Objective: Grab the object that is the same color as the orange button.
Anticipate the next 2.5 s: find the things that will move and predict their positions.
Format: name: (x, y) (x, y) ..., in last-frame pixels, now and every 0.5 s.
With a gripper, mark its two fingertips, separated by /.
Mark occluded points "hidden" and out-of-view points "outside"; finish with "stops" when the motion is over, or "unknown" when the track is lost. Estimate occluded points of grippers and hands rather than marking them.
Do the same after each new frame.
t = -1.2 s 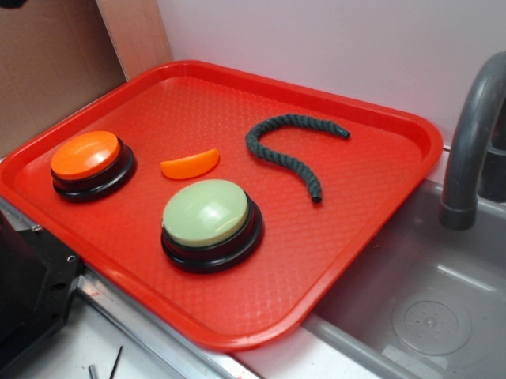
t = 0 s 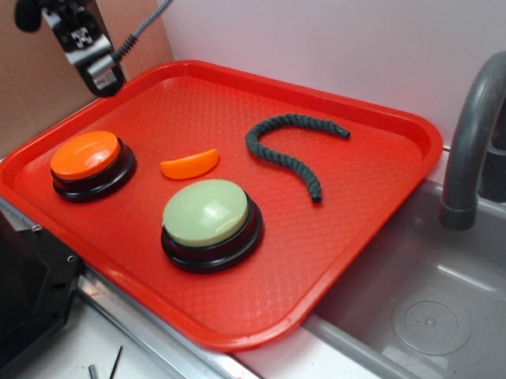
orange toy fruit slice: (191, 165) (191, 165) (191, 165) (187, 164) (166, 131) (133, 65)
robot's right gripper: (101, 59)/(121, 85) (160, 110)/(180, 142) (186, 153)/(204, 186) (194, 163)/(206, 181) (176, 145)/(190, 159) (144, 59)/(169, 64)

